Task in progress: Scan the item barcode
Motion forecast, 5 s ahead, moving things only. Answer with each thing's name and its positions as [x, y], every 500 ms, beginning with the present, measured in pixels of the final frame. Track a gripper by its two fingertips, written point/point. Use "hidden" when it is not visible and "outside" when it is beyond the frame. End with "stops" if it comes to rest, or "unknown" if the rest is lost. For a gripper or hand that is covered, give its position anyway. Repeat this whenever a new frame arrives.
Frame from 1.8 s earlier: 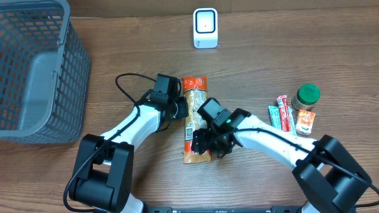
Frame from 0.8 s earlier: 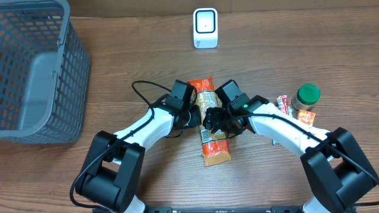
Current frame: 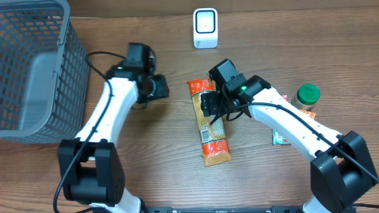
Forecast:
spaghetti pack with orange ends: [209, 121] [209, 121] [209, 121] [209, 121] [208, 122] [214, 127] [219, 125] stops
left gripper: [168, 86]/[168, 90] [152, 85]/[153, 88] stops
right gripper: [203, 108]/[231, 115] [201, 114]/[227, 115] [200, 115]/[226, 115] [199, 115]/[225, 115] [198, 116]/[223, 114] [205, 122]/[217, 118] [208, 122]/[220, 114] [206, 125]/[223, 115] [204, 128]/[225, 115] [203, 128]/[225, 114] [207, 125]/[221, 115]

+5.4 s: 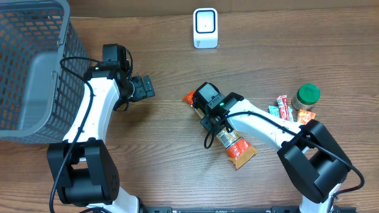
spaghetti pack with orange ends: [220, 127] [220, 127] [217, 127] [213, 127] [212, 129] [213, 132] [214, 134] [214, 137] [214, 137] [215, 134] [223, 109]
right gripper: [208, 125]/[220, 115] [208, 125]/[220, 115] [206, 126]/[219, 116] [204, 128]/[217, 118] [204, 129]/[216, 119] [204, 132]/[215, 122] [205, 135]/[213, 124] [204, 138]/[211, 127] [204, 138]/[211, 127] [206, 135]/[213, 123] [214, 112]/[225, 100]

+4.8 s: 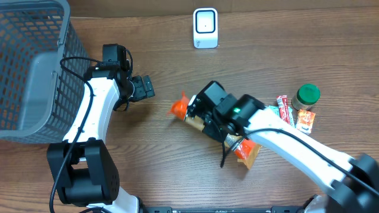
spaghetti pack with orange ends: [216, 131] [235, 76] [221, 33] [198, 8] [189, 1] [190, 2] [191, 8] [196, 14] [218, 28] [254, 62] [257, 96]
right gripper: [207, 133]/[214, 121] [226, 80]/[240, 68] [213, 37]/[226, 25] [189, 14]/[194, 1] [182, 8]/[184, 0] [182, 7]/[184, 0] [185, 13]/[188, 3] [189, 19]/[193, 6] [209, 30]/[217, 19] [246, 56]/[260, 53] [248, 84]/[263, 81]

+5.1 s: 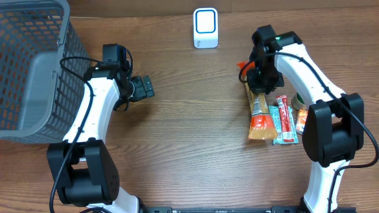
spaghetti pack with orange ends: [256, 101] [257, 106] [260, 107] stops
right gripper: [248, 88]/[262, 85] [245, 86]/[266, 85] [242, 96]/[268, 92] [239, 100]/[269, 95] [239, 88]/[272, 85] [242, 80]/[275, 79] [242, 80]/[275, 79] [243, 78]/[279, 77] [255, 69]/[300, 71] [280, 66]/[335, 67] [307, 111]/[357, 108]

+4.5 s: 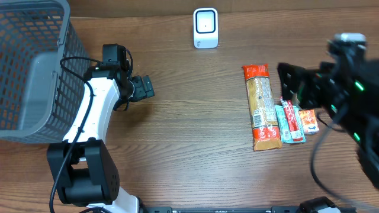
right gripper: [280, 66]/[335, 67] [307, 111]/[357, 108] [327, 144]/[373, 138] [317, 129]/[361, 121] [303, 126]/[343, 117] [288, 124]/[324, 116] [279, 124]/[312, 116] stops

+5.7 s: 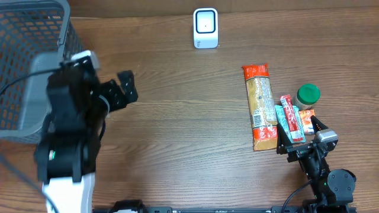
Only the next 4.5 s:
left gripper: [80, 84]/[130, 72] [71, 96]/[126, 83] [74, 122]/[129, 111] [81, 140]/[132, 132] [85, 133]/[129, 129] [87, 122]/[130, 121] [100, 119]/[138, 116] [109, 122]/[145, 118] [111, 125]/[147, 122] [111, 125]/[147, 122]

